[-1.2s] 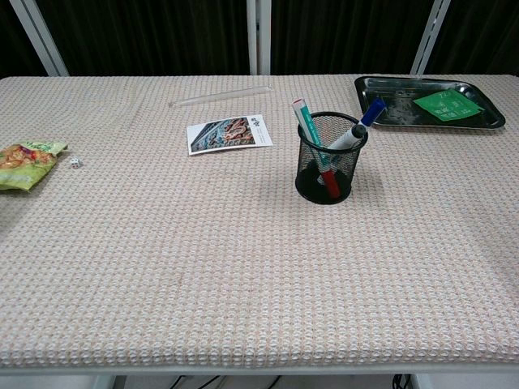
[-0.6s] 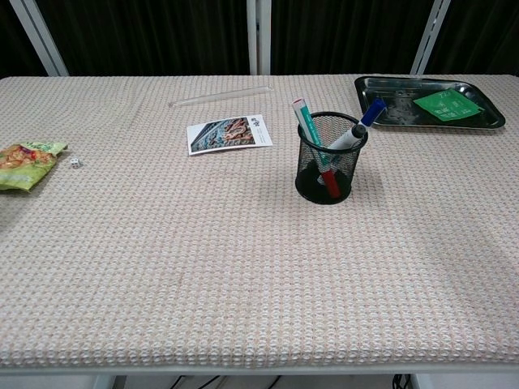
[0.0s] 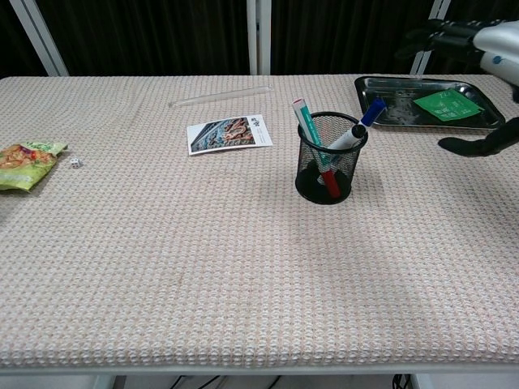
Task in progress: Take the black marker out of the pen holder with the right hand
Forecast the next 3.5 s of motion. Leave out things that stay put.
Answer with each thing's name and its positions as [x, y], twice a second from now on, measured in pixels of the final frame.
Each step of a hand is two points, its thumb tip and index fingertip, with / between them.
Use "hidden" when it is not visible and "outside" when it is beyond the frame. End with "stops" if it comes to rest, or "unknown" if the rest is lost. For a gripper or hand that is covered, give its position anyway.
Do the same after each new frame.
black marker with white barrel: [336, 148] [336, 148] [336, 148] [336, 149] [342, 129] [410, 68] [465, 104] [443, 174]
right robot hand: [440, 143]/[398, 55] [383, 152]/[356, 109] [362, 149]/[345, 122] [358, 147]/[348, 127] [368, 126]/[360, 107] [444, 65]/[444, 41] [496, 103]/[495, 81] [506, 171]/[482, 106]

